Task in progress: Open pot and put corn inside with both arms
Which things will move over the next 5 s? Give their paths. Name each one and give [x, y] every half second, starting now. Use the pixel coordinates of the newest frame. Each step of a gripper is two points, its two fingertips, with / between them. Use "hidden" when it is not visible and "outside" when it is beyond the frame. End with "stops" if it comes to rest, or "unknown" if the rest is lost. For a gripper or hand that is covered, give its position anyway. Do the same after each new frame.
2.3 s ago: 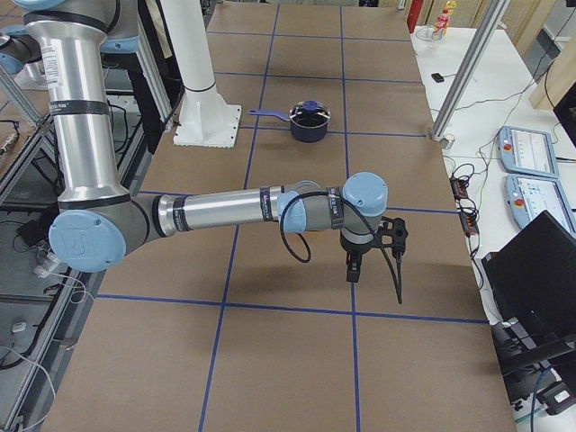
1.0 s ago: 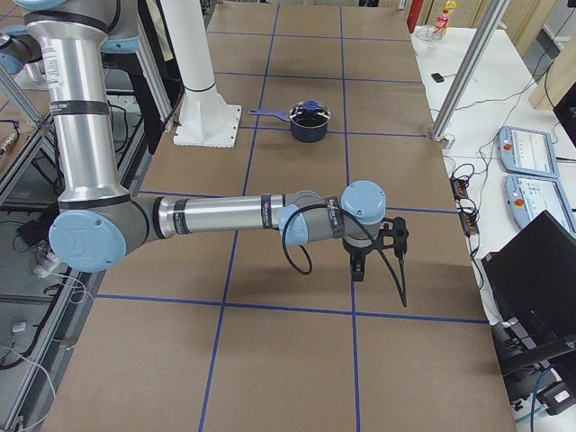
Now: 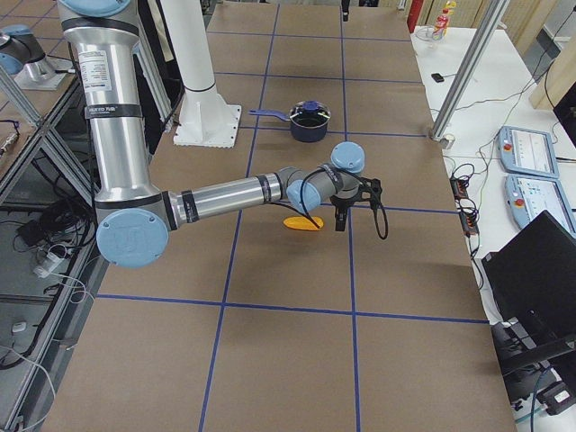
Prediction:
yellow corn cob: [303, 223] [303, 223] [303, 223] [303, 223] [303, 223] [303, 223] [303, 222] [304, 219] [307, 219] [311, 215] [319, 204]
robot's left gripper: [344, 15]/[343, 22] [338, 36]/[339, 42] [328, 51]/[330, 59] [317, 67]/[318, 75] [310, 83]/[312, 94] [312, 91]/[313, 103] [315, 94]/[316, 107] [315, 96]/[316, 109] [312, 99]/[313, 111] [310, 101]/[310, 113] [310, 104]/[310, 113]
robot's right gripper: [341, 203]/[339, 228] [330, 200]/[331, 222] [320, 198]/[322, 219] [311, 208]/[313, 229] [306, 214]/[308, 234] [304, 213]/[306, 232] [304, 214]/[305, 230] [304, 214]/[305, 224] [306, 214]/[307, 223] [311, 212]/[312, 221] [317, 204]/[318, 213]

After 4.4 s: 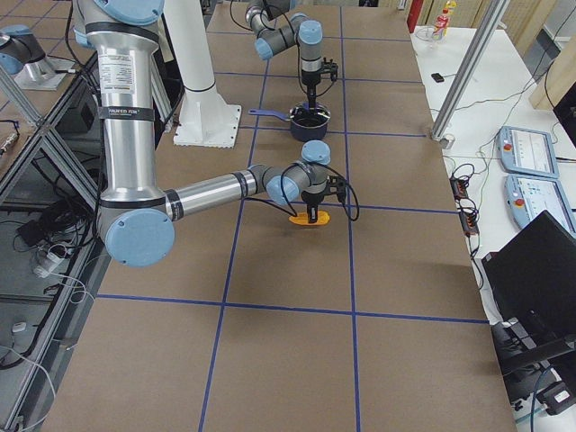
yellow corn cob: [310, 218] [317, 207] [324, 191] [321, 166] [318, 141] [311, 123] [305, 109] stops
glass lid with blue knob: [310, 112] [310, 111] [312, 106] [315, 87] [317, 68] [318, 60] stops
robot's left gripper: [310, 101]/[310, 113] [310, 105]/[310, 113] [313, 97]/[313, 105] [318, 74]/[316, 81] [321, 57]/[317, 64] [324, 47]/[320, 53] [323, 45]/[319, 51] stops
robot's right gripper: [310, 213]/[311, 222] [315, 207]/[316, 216] [326, 187]/[326, 196] [329, 166]/[329, 175] [322, 138]/[320, 146] [314, 117]/[311, 124] [306, 105]/[304, 111] stops

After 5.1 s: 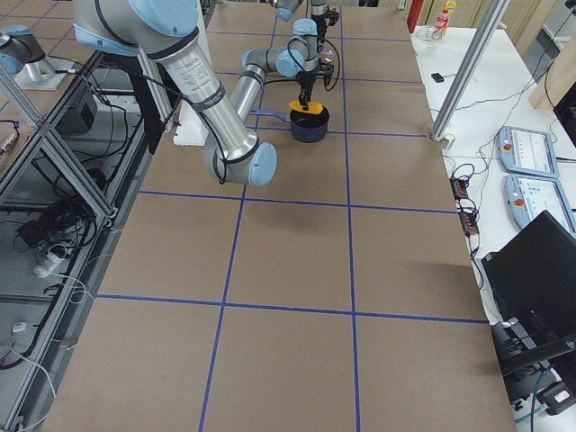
yellow corn cob: [306, 107] [309, 112] [309, 121] [308, 127] [308, 127] hidden hidden hidden [308, 127] stops
robot's left gripper: [320, 43]/[315, 50] [320, 41]/[313, 49] [319, 40]/[312, 47] [320, 39]/[313, 46] [324, 29]/[317, 35] [327, 9]/[319, 16] outside/[320, 7] outside outside stops
robot's right gripper: [308, 104]/[305, 110] [311, 109]/[309, 115] [311, 110]/[309, 117] [312, 104]/[308, 118] [333, 114]/[331, 129] [365, 137]/[367, 155] [377, 165]/[382, 187] [368, 209]/[375, 235] [344, 252]/[351, 282] [330, 267]/[336, 298] [336, 270]/[341, 302]

